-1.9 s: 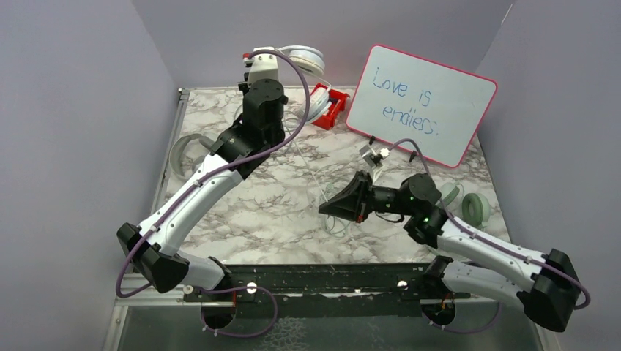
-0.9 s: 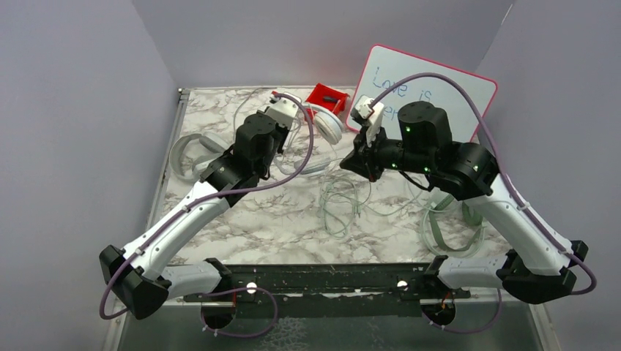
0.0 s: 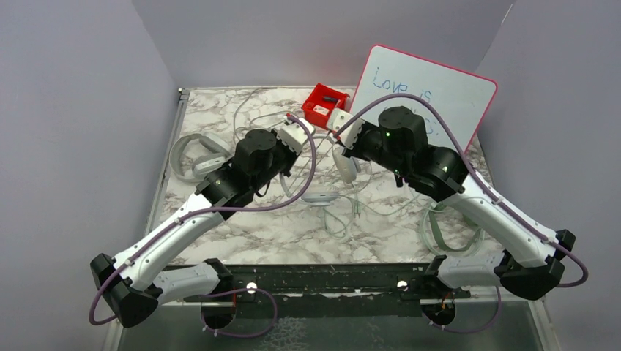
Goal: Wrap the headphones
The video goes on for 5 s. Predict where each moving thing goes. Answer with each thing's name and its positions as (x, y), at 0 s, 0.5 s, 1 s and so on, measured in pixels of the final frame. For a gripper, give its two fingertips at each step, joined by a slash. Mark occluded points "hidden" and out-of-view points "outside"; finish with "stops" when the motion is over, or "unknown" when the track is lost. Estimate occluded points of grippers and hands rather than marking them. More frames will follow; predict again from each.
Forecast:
white headphones: (318, 168) (316, 170) (315, 178) (321, 170) (327, 157) (330, 146) (327, 146) (318, 161) (305, 159) (293, 127) (301, 110)
robot's left gripper: (298, 147)/(299, 147) (296, 146)/(296, 146) (297, 153)/(298, 154) (298, 149)/(298, 150) (302, 145)/(303, 145) (303, 133)/(304, 133) (295, 128)/(296, 128) (289, 148)/(290, 148) (277, 147)/(278, 148) (244, 121)/(245, 121) (290, 142)/(290, 142)
robot's right gripper: (348, 129)/(349, 128) (354, 114)/(355, 114) (351, 109)/(351, 109) (338, 121)/(338, 121) (316, 143)/(316, 142) (307, 146)/(307, 145) (324, 137)/(324, 137) (352, 118)/(352, 118) (359, 124)/(359, 124) (371, 163)/(371, 163) (366, 164)/(366, 164)

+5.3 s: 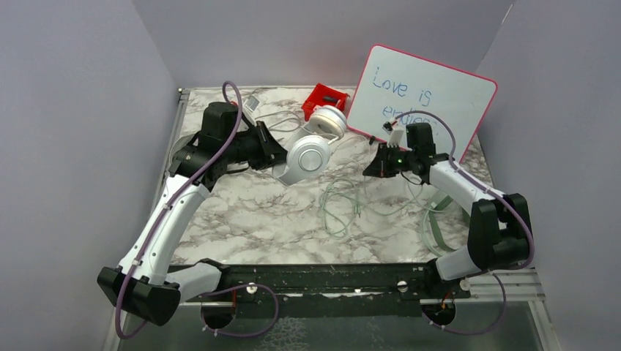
white headphones: (310, 145) (315, 154) (316, 151) (317, 150) (317, 148) (319, 133) (309, 109) (300, 88) (287, 64) (284, 56) (284, 59)
robot's left gripper: (293, 158)/(293, 158) (298, 164)/(299, 163) (299, 157)/(300, 157) (301, 154)/(302, 154) (301, 153)/(302, 153) (298, 128)/(299, 128) (283, 97)/(284, 97) (265, 79)/(266, 79) (257, 64)/(258, 64) (251, 55)/(251, 54) (251, 58)/(252, 58)
robot's right gripper: (364, 173)/(365, 173) (348, 163)/(360, 153) (329, 177)/(330, 159) (328, 177)/(328, 158) (351, 142)/(351, 142) (332, 155)/(332, 155) (317, 156)/(317, 156) (295, 159)/(295, 158) (283, 179)/(283, 178) (280, 184)/(280, 184) (286, 194)/(286, 193)

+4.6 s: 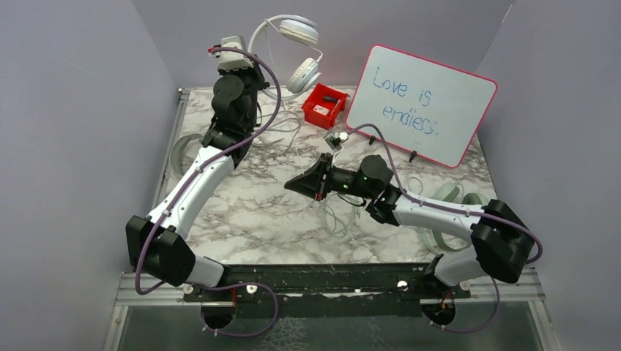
white headphones: (284, 56) (284, 60) (282, 57) (280, 53) (279, 49) (284, 68) (289, 97) (293, 113) (310, 129) (320, 142) (333, 162)
robot's left gripper: (251, 55)/(252, 55) (250, 59)/(251, 59) (247, 57)/(248, 57) (246, 54)/(247, 54) (242, 51)/(243, 51) (245, 63)/(246, 63) (256, 92)/(257, 92) (264, 103)/(265, 103) (280, 117)/(280, 117) (295, 131)/(296, 131) (307, 146)/(308, 147)
robot's right gripper: (285, 185)/(285, 185) (287, 200)/(287, 199) (292, 208)/(292, 208) (297, 219)/(297, 218) (298, 232)/(298, 232) (290, 224)/(290, 224) (286, 151)/(287, 150) (308, 120)/(308, 119) (292, 82)/(292, 81) (290, 61)/(290, 60) (312, 34)/(312, 34)

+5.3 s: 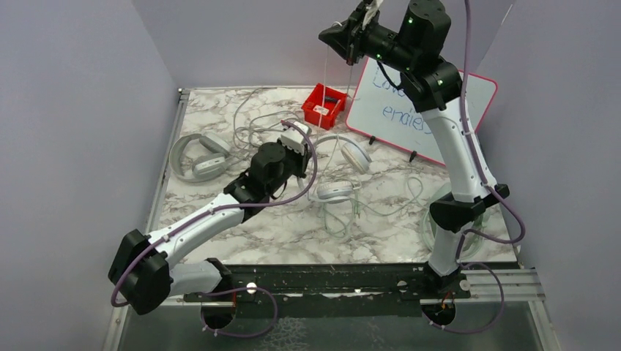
white headphones: (336, 169) (332, 173) (329, 152) (326, 131) (323, 111) (323, 107) (322, 103) (321, 126) (318, 159) (316, 165) (314, 143)
robot's left gripper: (311, 151)/(312, 152) (308, 152)/(309, 153) (308, 149)/(308, 149) (306, 131)/(307, 131) (289, 96)/(290, 96) (286, 72)/(287, 71) (275, 59)/(276, 59) (298, 133)/(299, 133) (297, 147)/(297, 147) (296, 150)/(296, 150) (289, 134)/(290, 134)
robot's right gripper: (321, 33)/(322, 33) (350, 36)/(350, 35) (353, 50)/(353, 50) (358, 89)/(358, 89) (357, 109)/(357, 109) (336, 140)/(336, 140) (340, 149)/(340, 149) (373, 101)/(373, 101) (409, 80)/(409, 80) (417, 84)/(418, 84) (406, 118)/(407, 118)

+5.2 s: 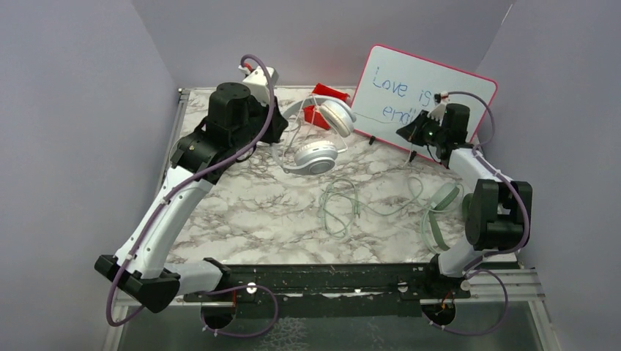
white headphones: (313, 135) (311, 88) (311, 70) (302, 64) (296, 65) (298, 77) (300, 115) (307, 137) (314, 158) (320, 172) (324, 167)
robot's left gripper: (286, 122)/(287, 122) (281, 82)/(282, 82) (277, 68)/(278, 68) (266, 69)/(267, 68) (262, 68)/(262, 68) (264, 76)/(264, 76) (272, 107)/(273, 107) (285, 130)/(286, 130) (301, 146)/(302, 146) (302, 149)/(303, 149) (302, 142)/(303, 142)
robot's right gripper: (397, 132)/(397, 132) (364, 157)/(364, 157) (334, 171)/(334, 171) (317, 186)/(318, 186) (313, 196)/(313, 196) (305, 199)/(305, 199) (309, 173)/(309, 173) (320, 141)/(321, 140) (333, 124)/(334, 123) (338, 131)/(338, 130) (326, 142)/(327, 142)

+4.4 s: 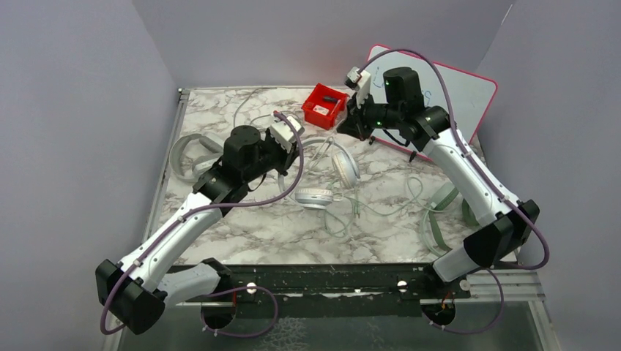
white headphones: (319, 173) (324, 168) (328, 155) (326, 150) (323, 152) (320, 154) (316, 158) (314, 174) (313, 182) stops
robot's left gripper: (303, 149)/(303, 149) (301, 143)/(302, 144) (305, 135)/(306, 136) (307, 128)/(308, 128) (301, 126)/(302, 127) (300, 125)/(301, 126) (298, 126)/(298, 127) (303, 144)/(303, 145) (307, 151)/(307, 152) stops
robot's right gripper: (339, 128)/(339, 128) (329, 139)/(329, 139) (325, 146)/(325, 146) (332, 130)/(332, 130) (326, 138)/(327, 137) (330, 142)/(331, 142) (337, 158)/(345, 149) (341, 151)/(345, 133) (322, 163)/(314, 139) (313, 164)/(306, 145) (306, 162)/(301, 152)

